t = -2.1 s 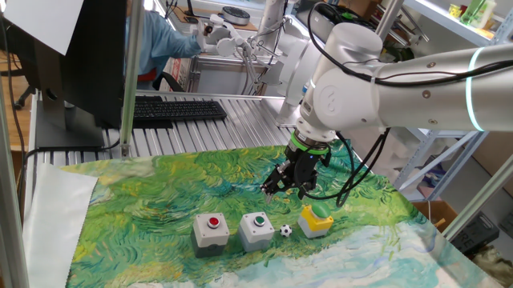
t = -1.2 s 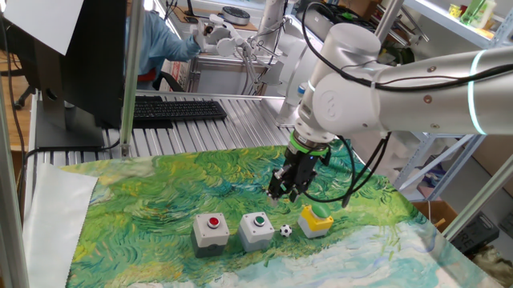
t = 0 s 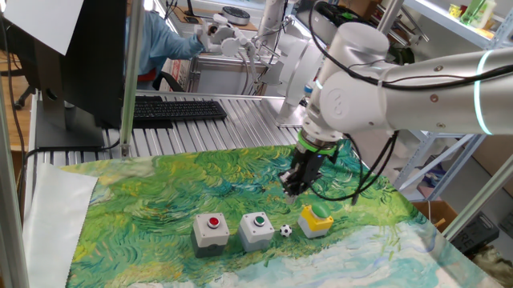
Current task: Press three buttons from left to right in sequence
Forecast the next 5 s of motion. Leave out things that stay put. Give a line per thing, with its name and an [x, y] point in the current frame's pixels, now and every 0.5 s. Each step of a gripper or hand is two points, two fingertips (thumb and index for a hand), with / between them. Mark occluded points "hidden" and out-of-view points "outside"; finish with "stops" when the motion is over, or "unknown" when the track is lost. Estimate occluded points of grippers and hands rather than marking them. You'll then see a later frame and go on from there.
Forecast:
white-gloved human hand: [208, 31]/[204, 22] [216, 31]/[212, 22] [220, 28]/[216, 19] [219, 27]/[216, 18] [218, 27]/[214, 18] [211, 25]/[207, 17] [198, 25]/[194, 17] [188, 25]/[184, 16] stops
gripper: [287, 202]/[287, 202] [302, 199]/[302, 199] [307, 188]/[307, 188] stops

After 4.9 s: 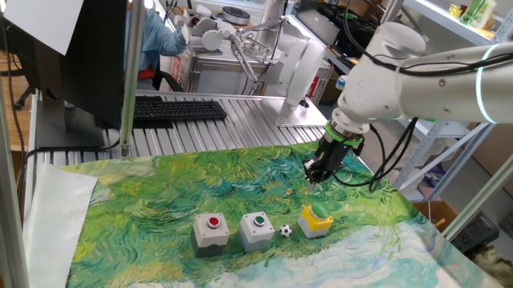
white-gloved human hand: [189, 25]/[185, 16] [189, 25]/[185, 16] [190, 24]/[186, 16] [197, 24]/[193, 16] [204, 25]/[200, 16] [207, 27]/[202, 19] [207, 30]/[202, 22] [205, 34]/[200, 25] [205, 36]/[200, 28] [204, 40]/[200, 32] [206, 36]/[201, 28]
gripper: [308, 189]/[308, 189] [308, 189]/[308, 189] [308, 188]/[308, 188] [319, 185]/[319, 185] [331, 183]/[331, 183] [333, 186]/[333, 186] [332, 194]/[332, 194] [326, 201]/[326, 201] [323, 205]/[323, 205] [320, 207]/[320, 207] [327, 203]/[327, 203]

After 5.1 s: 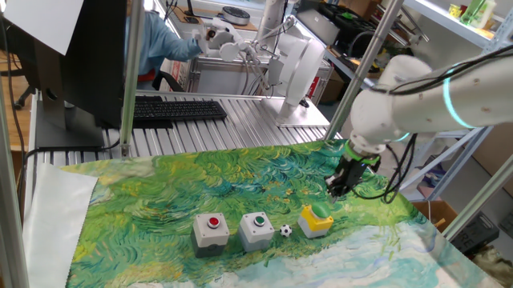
white-gloved human hand: [207, 34]/[202, 26] [207, 32]/[202, 23] [202, 31]/[197, 22] [196, 29]/[192, 21] [191, 28]/[186, 20] [190, 27]/[186, 19] [195, 27]/[191, 19] [208, 28]/[204, 19] [216, 29]/[212, 20] stops
gripper: [329, 201]/[329, 201] [331, 200]/[331, 200] [324, 197]/[324, 197] [308, 199]/[308, 199] [303, 200]/[303, 200] stops

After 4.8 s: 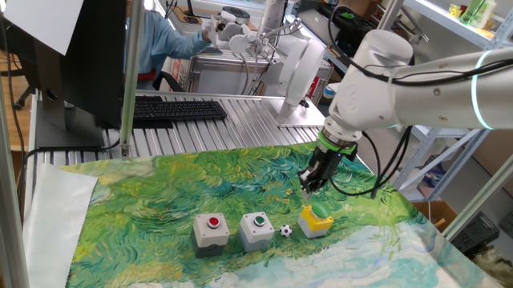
white-gloved human hand: [216, 26]/[213, 18] [215, 25]/[211, 16] [209, 23]/[204, 14] [204, 24]/[200, 15] [201, 26]/[197, 17] [199, 28]/[195, 19] [198, 30]/[193, 21] [197, 31]/[192, 22] [197, 33]/[192, 24] stops
gripper: [303, 198]/[303, 198] [300, 198]/[300, 198] [290, 195]/[290, 195] [279, 199]/[279, 199] [272, 203]/[272, 203] [272, 204]/[272, 204] [264, 211]/[264, 211] [262, 213]/[262, 213] [263, 215]/[263, 215] [258, 219]/[258, 219] [259, 220]/[259, 220]

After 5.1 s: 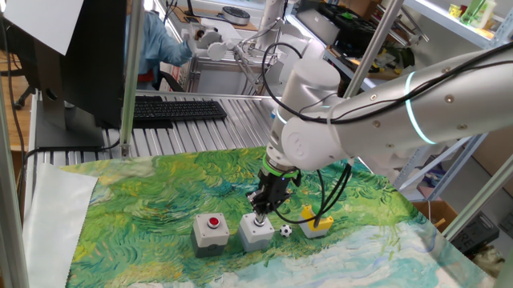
white-gloved human hand: [196, 35]/[191, 27] [196, 37]/[191, 29] [196, 36]/[191, 28] [199, 31]/[194, 23] [197, 29]/[193, 20] [193, 26]/[188, 18] [189, 24]/[185, 16] [186, 25]/[182, 17] [187, 25]/[183, 17] [192, 25]/[187, 17] [207, 25]/[203, 17]
gripper: [259, 220]/[259, 220] [258, 220]/[258, 220] [259, 221]/[259, 221] [271, 212]/[271, 212] [267, 212]/[267, 212] [258, 209]/[258, 209] [248, 212]/[248, 212] [244, 210]/[244, 210] stops

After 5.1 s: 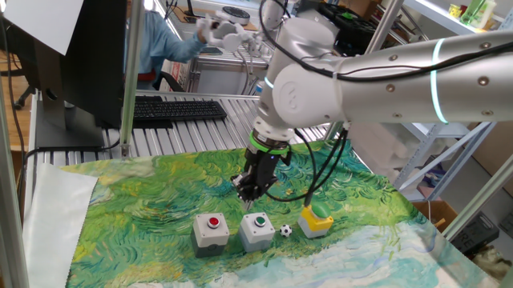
white-gloved human hand: [212, 26]/[208, 17] [216, 26]/[212, 17] [221, 26]/[217, 18] [222, 26]/[218, 18] [217, 24]/[213, 15] [213, 23]/[208, 14] [212, 23]/[207, 14] [211, 26]/[206, 18] [211, 28]/[206, 20] stops
gripper: [244, 209]/[244, 209] [244, 209]/[244, 209] [244, 210]/[244, 210] [243, 209]/[243, 209] [236, 207]/[236, 207] [218, 202]/[218, 202] [218, 204]/[218, 204] [215, 207]/[215, 207] [218, 211]/[218, 211] [215, 214]/[215, 214] [216, 218]/[216, 218]

